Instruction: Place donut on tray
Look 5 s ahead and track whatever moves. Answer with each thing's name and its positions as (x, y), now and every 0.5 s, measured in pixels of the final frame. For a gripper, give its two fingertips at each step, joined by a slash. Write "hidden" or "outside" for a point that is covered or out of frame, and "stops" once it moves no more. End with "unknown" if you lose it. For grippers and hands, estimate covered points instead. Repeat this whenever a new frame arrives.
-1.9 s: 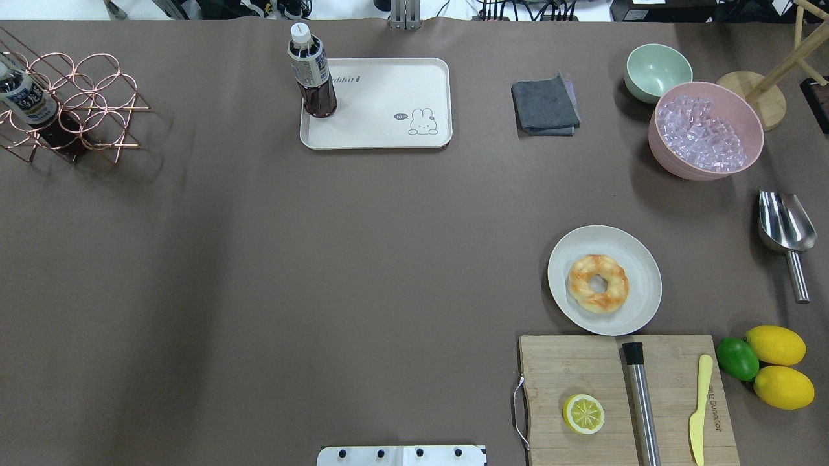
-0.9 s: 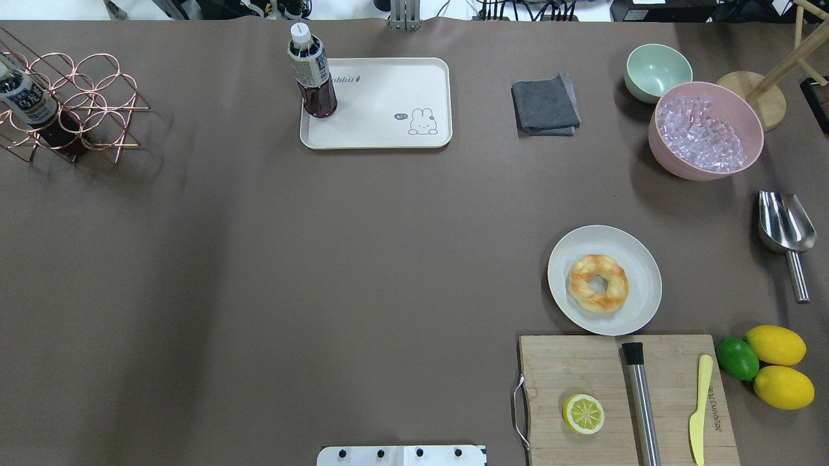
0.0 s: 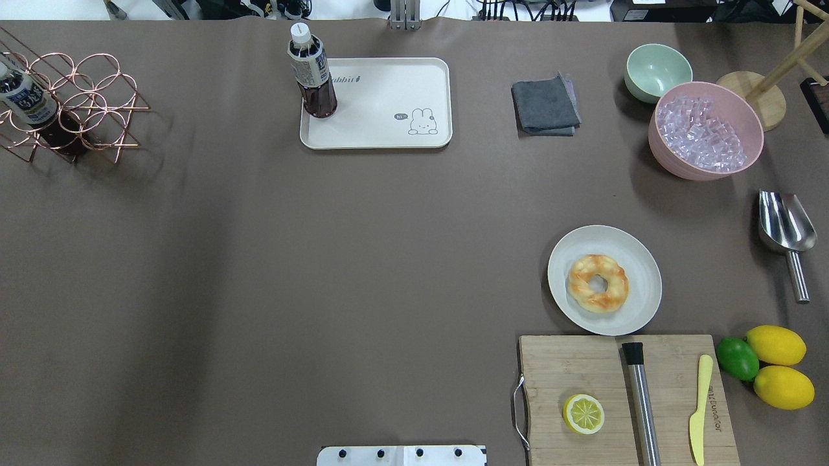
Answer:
black robot gripper: outside outside outside outside outside (799, 216)/(828, 229) (732, 225)/(778, 239) (666, 245)/(718, 260) (639, 263)/(688, 278) (631, 273)/(676, 286) (639, 277)/(656, 283)

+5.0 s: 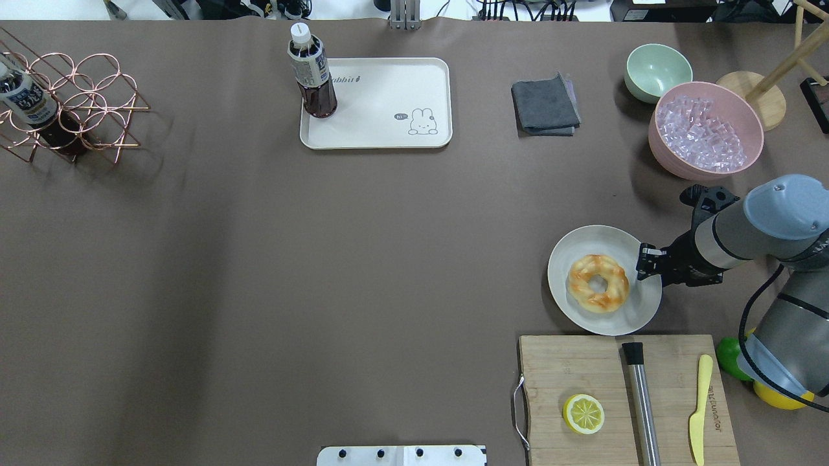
glazed donut: (598, 282) (591, 265) (549, 233) (506, 200) (467, 167) (429, 133) (397, 104) (394, 102) (390, 100) stops
white round plate: (605, 280) (599, 264) (557, 231) (512, 198) (472, 165) (434, 131) (401, 103) (398, 101) stops
black robot gripper: (640, 277)/(654, 282) (641, 277)/(649, 280) (601, 248)/(609, 252) (558, 218)/(566, 222) (515, 185)/(523, 190) (472, 152)/(479, 157) (434, 124)/(441, 129) (426, 119)/(438, 129) (418, 115)/(434, 129) (417, 110)/(440, 133) (452, 114)/(493, 149)

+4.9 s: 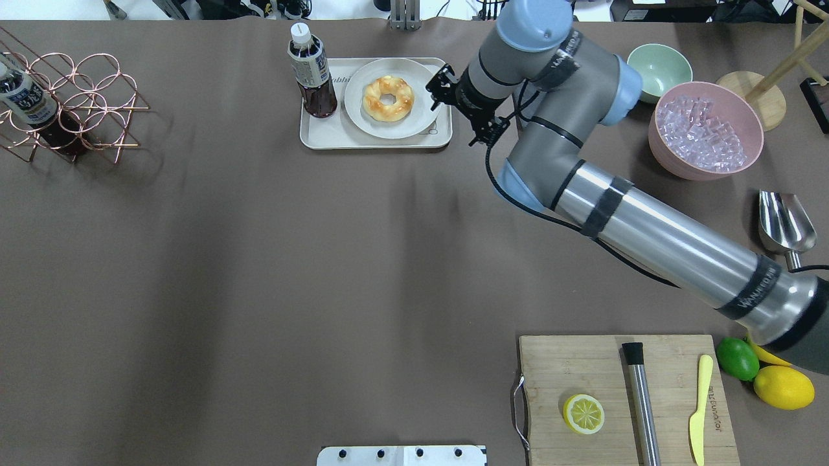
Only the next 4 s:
black robot gripper: (433, 107)/(471, 144) (542, 146)/(590, 172) (704, 176)/(754, 185) (808, 215)/(819, 222) outside outside outside outside outside

